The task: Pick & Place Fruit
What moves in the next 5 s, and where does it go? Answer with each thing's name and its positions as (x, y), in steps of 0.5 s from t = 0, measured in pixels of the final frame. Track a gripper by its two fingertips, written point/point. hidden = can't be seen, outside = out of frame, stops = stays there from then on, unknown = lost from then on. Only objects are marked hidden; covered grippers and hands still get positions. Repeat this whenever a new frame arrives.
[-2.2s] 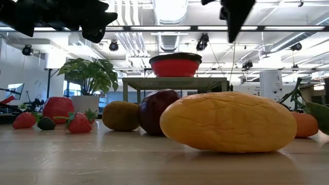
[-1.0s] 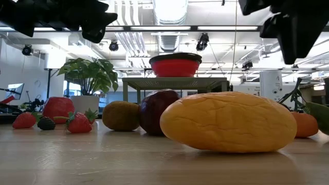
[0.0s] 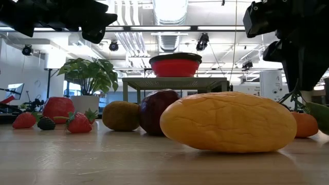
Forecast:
small red fruit: hidden hidden hidden hidden hidden hidden hidden (255, 96) (230, 59) (206, 38) (183, 37)
robot's right gripper: (306, 90)/(296, 93) (319, 82)/(310, 83) (271, 66)/(271, 66) (256, 82)/(261, 82) (253, 99)/(258, 97) (257, 116)/(261, 113) (257, 125)/(260, 121) (257, 108)/(259, 108) (223, 56)/(225, 65) (200, 36)/(202, 44) (174, 35)/(178, 41)

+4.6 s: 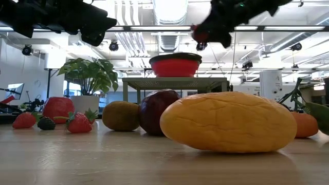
small red fruit: (201, 34) (178, 38) hidden hidden hidden hidden hidden hidden hidden hidden hidden
robot's right gripper: (193, 33)/(196, 41) (172, 40)/(176, 45) (168, 58)/(174, 62) (168, 60)/(176, 65) (184, 52)/(193, 58) (216, 47)/(225, 50) (238, 66)/(247, 66) (244, 82)/(256, 81) (240, 84)/(254, 83) (239, 86)/(256, 85) (245, 98)/(264, 96)

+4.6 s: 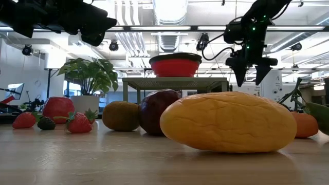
round green fruit: hidden hidden hidden hidden hidden hidden hidden (241, 65) (214, 39) (191, 42) (180, 53)
robot's right gripper: (239, 88)/(256, 87) (244, 99)/(262, 97) (247, 107)/(266, 106) (247, 113)/(267, 112) (250, 115)/(270, 114) (251, 115)/(269, 114) (250, 104)/(267, 103) (230, 65)/(245, 70) (201, 28)/(214, 39) (177, 42)/(189, 49) (170, 54)/(183, 59)

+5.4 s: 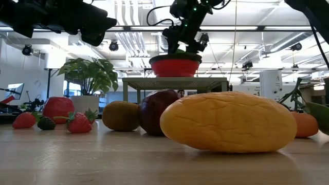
robot's right gripper: (169, 59)/(182, 63) (170, 59)/(183, 63) (170, 56)/(183, 60) (175, 46)/(189, 51) (183, 44)/(196, 48) (191, 15)/(202, 22) (229, 7)/(237, 16) (252, 4)/(250, 21) (253, 28)/(244, 42) (270, 35)/(254, 51) (275, 28)/(255, 40)

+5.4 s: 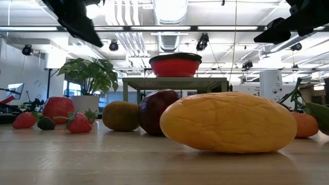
robot's left gripper: (100, 45)/(98, 41) (66, 63)/(67, 62) (60, 68)/(66, 68) (65, 68)/(73, 69) (58, 78)/(69, 84) (45, 94)/(55, 103) (47, 106)/(56, 114) (42, 110)/(48, 116) (30, 103)/(34, 111) (34, 90)/(37, 95) (63, 85)/(67, 88)

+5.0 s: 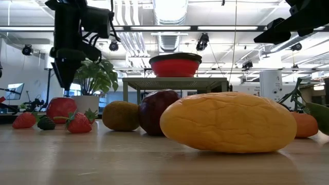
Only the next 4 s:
large bright red apple: (62, 110) (62, 110) (62, 110) (62, 110) (62, 110) (64, 103) (67, 95) (90, 72) (143, 26)
robot's left gripper: (63, 85)/(67, 88) (70, 84)/(76, 89) (64, 96)/(71, 102) (62, 107)/(70, 112) (61, 108)/(70, 114) (59, 109)/(68, 114) (56, 107)/(63, 111) (88, 76)/(98, 71) (147, 26)/(155, 11)

